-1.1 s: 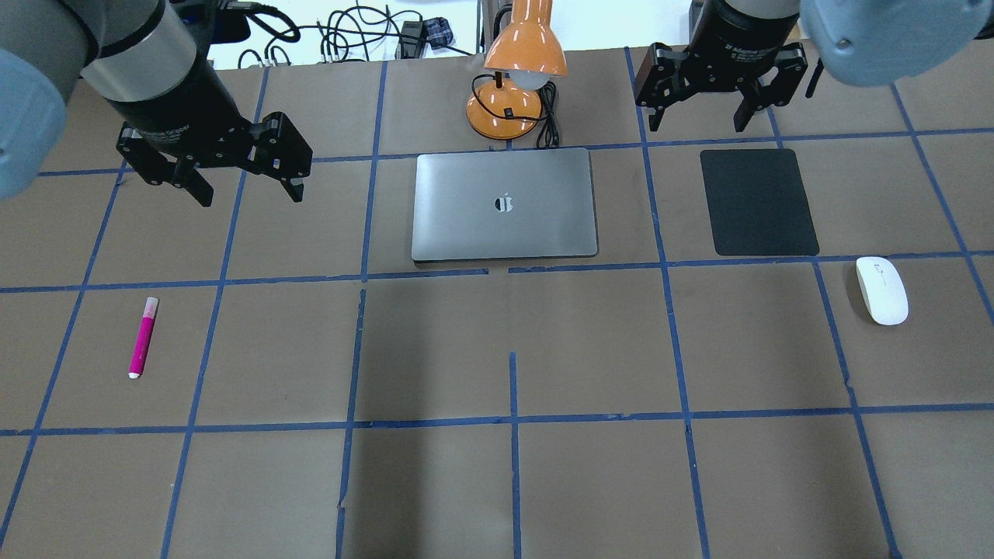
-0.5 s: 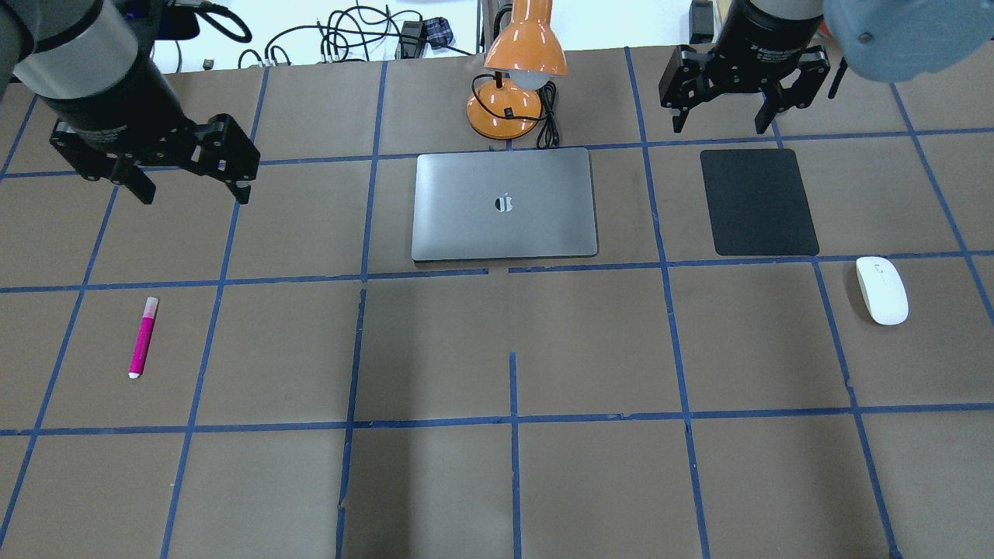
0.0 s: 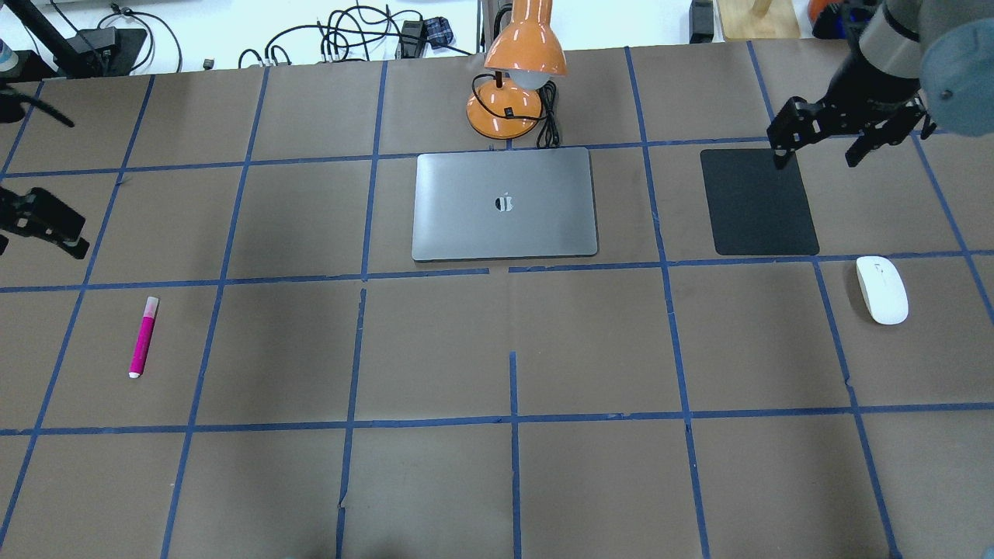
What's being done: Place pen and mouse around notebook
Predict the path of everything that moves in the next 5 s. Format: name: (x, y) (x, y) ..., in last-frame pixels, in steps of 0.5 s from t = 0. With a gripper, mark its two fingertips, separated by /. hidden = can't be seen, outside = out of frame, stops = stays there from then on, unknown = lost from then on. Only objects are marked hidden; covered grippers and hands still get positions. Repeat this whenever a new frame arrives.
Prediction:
pink pen: (143, 337) (143, 337) (143, 337) (143, 337) (142, 336) (137, 325) (215, 300) (333, 287) (441, 298) (500, 308) (514, 313)
white computer mouse: (882, 290) (882, 290) (882, 290) (882, 290) (882, 290) (876, 277) (826, 231) (767, 196) (755, 187) stops
robot's left gripper: (9, 253)/(82, 256) (71, 323)/(128, 323) (105, 340)/(157, 338) (123, 345)/(159, 343) (138, 346)/(148, 345) (128, 332)/(138, 331) (191, 291)/(201, 286) (325, 286)/(333, 278) (445, 304)/(448, 294) (509, 316)/(510, 306) (521, 321)/(522, 312)
robot's right gripper: (780, 164)/(847, 162) (851, 239)/(914, 235) (865, 283)/(927, 278) (851, 283)/(909, 280) (851, 285)/(900, 282) (856, 270)/(893, 267) (775, 192)/(811, 190) (735, 184)/(768, 182) (731, 178)/(779, 175) (720, 149)/(779, 144) (730, 159)/(803, 152)

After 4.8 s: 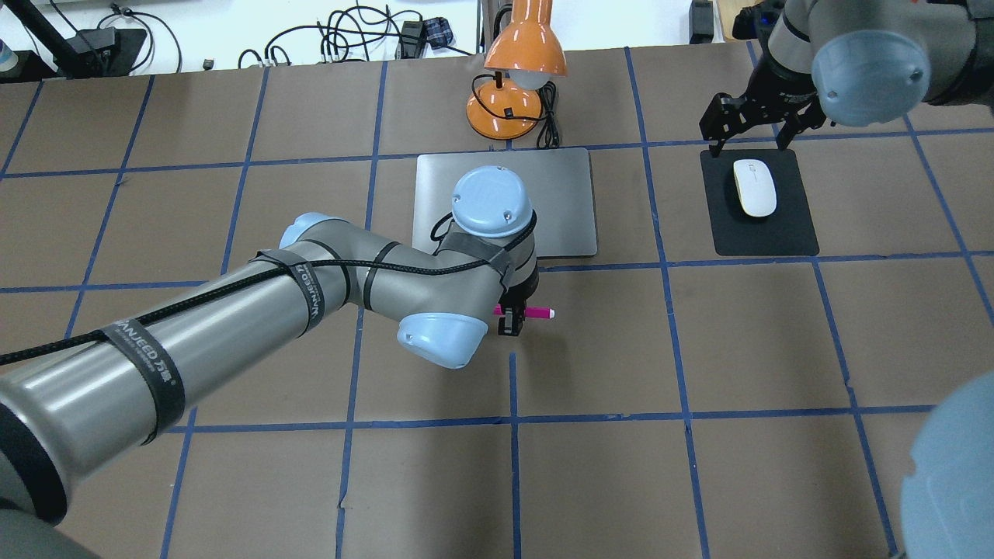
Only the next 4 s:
robot's left gripper: (522, 318)/(523, 308) (519, 323)/(520, 314) (511, 325)/(518, 282) (452, 300)/(499, 260) (326, 241)/(398, 224) (238, 203)/(315, 192) (229, 196)/(307, 184) stops
robot's right gripper: (719, 157)/(785, 151) (720, 150)/(796, 145) (641, 153)/(715, 147) (660, 156)/(742, 149) (676, 157)/(760, 149) (682, 167)/(767, 158) (681, 174)/(766, 165) (680, 182)/(764, 173) (679, 185)/(763, 176)

